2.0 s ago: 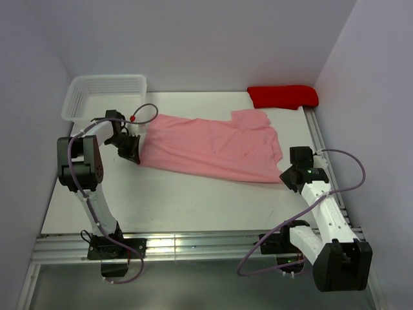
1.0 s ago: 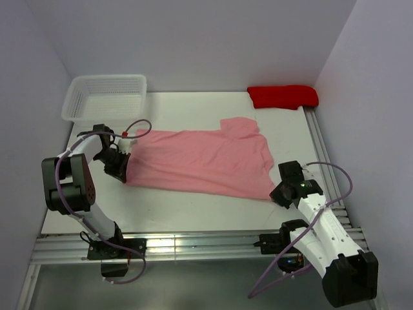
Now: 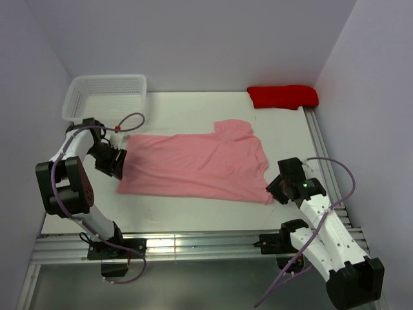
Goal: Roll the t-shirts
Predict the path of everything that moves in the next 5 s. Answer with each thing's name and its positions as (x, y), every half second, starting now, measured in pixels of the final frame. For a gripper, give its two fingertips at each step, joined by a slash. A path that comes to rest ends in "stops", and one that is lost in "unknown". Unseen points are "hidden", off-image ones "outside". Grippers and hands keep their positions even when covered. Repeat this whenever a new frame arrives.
robot's left gripper: (113, 175)/(122, 178) (118, 141)/(127, 145) (125, 133)/(134, 138) (129, 135)/(136, 139) (131, 135)/(140, 141) (135, 134)/(136, 135) stops
robot's right gripper: (268, 190)/(274, 196) (264, 139)/(269, 144) (260, 124)/(265, 128) (261, 123)/(265, 126) (261, 124)/(264, 127) (259, 123)/(263, 126) (250, 124)/(257, 128) (246, 123)/(249, 125) (245, 124)/(250, 126) (243, 118)/(250, 121) (245, 123)/(246, 123)

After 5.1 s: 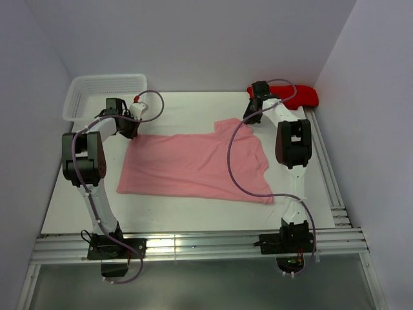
pink t-shirt: (198, 164) (198, 163) (197, 164) (196, 167) (196, 173) stops
robot's left gripper: (137, 135)/(137, 135) (136, 133)/(136, 133) (135, 135)/(135, 135) (135, 140)/(135, 140) (132, 155)/(132, 155) (129, 156)/(129, 156) (128, 159)/(128, 159) (128, 164)/(128, 164) (123, 158)/(128, 162) (124, 151)/(128, 153) (124, 151)/(128, 154)
robot's right gripper: (245, 123)/(245, 123) (246, 115)/(246, 115) (248, 121)/(248, 121) (255, 132)/(255, 132) (258, 148)/(258, 148) (260, 158)/(260, 158) (261, 160)/(261, 160) (262, 167)/(262, 167) (260, 170)/(265, 173) (256, 158)/(261, 161) (251, 163)/(257, 166)

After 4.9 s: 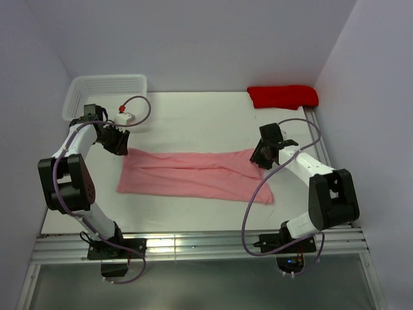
robot's left gripper: (124, 151)/(128, 154) (124, 152)/(128, 154) (124, 153)/(128, 155) (124, 153)/(127, 155) (124, 153)/(127, 155) (125, 153)/(128, 154) (125, 153)/(128, 154) (124, 153)/(129, 156) (130, 150)/(136, 153) (127, 148)/(133, 150) (128, 147)/(134, 148)
robot's right gripper: (252, 162)/(259, 165) (253, 166)/(253, 166) (253, 183)/(253, 183) (249, 176)/(254, 178) (237, 157)/(242, 159) (233, 167)/(234, 167) (228, 177)/(228, 177) (221, 180)/(227, 182) (232, 167)/(238, 170) (254, 159)/(261, 163) (256, 153)/(263, 157)

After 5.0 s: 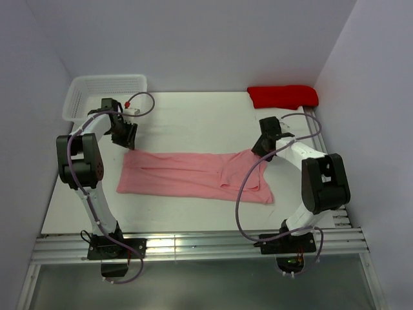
robot's left gripper: (128, 147)/(134, 148) (132, 148)/(132, 148) (131, 145)/(131, 145) (128, 144)/(135, 146) (129, 154)/(136, 156) (134, 158)/(134, 158) (130, 158)/(130, 158) (130, 162)/(130, 162) (129, 162)/(132, 163) stops
robot's right gripper: (256, 153)/(263, 157) (261, 156)/(261, 156) (266, 155)/(266, 155) (267, 155)/(267, 155) (267, 155)/(267, 155) (267, 155)/(267, 155) (268, 156)/(268, 156) (266, 155)/(271, 158) (266, 155)/(272, 159) (258, 180)/(264, 184) (261, 188)/(261, 188)

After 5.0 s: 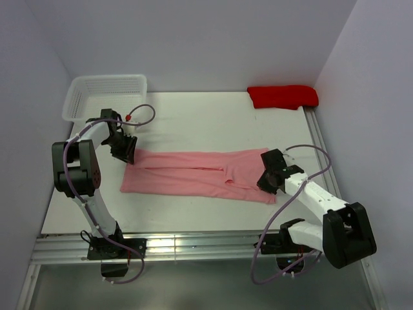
pink t-shirt: (199, 174) (199, 174) (199, 174) (199, 174) (206, 174) (218, 173) (228, 173) (232, 173) stops
robot's left gripper: (128, 162)/(134, 163) (129, 163)/(131, 163) (128, 156)/(137, 158) (129, 145)/(138, 148) (130, 146)/(139, 149) (131, 146)/(139, 149) (132, 147)/(141, 150) (141, 149)/(149, 151) (154, 153)/(161, 154) (158, 153)/(165, 153) (162, 153)/(168, 153)
robot's right gripper: (261, 187)/(261, 188) (266, 188)/(266, 188) (263, 181)/(271, 188) (261, 172)/(273, 180) (260, 174)/(266, 177) (271, 172)/(271, 172) (295, 173)/(299, 175) (287, 154)/(298, 162) (192, 158)/(202, 161) (157, 176)/(166, 178) (155, 184)/(165, 185)

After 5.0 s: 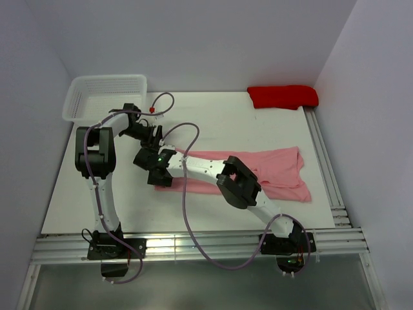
pink t-shirt: (232, 173) (232, 173) (228, 174) stops
robot's left gripper: (162, 153)/(168, 153) (166, 156)/(168, 156) (159, 159)/(159, 159) (152, 160)/(152, 160) (153, 161)/(154, 161) (153, 152)/(160, 153) (152, 144)/(160, 145) (143, 154)/(150, 155) (143, 158)/(150, 158) (148, 159)/(153, 159) (143, 155)/(147, 156)
robot's right gripper: (155, 184)/(165, 185) (162, 187)/(162, 187) (156, 192)/(156, 192) (151, 197)/(151, 197) (152, 195)/(152, 195) (158, 194)/(158, 194) (165, 197)/(165, 197) (166, 195)/(166, 195) (170, 196)/(170, 196) stops

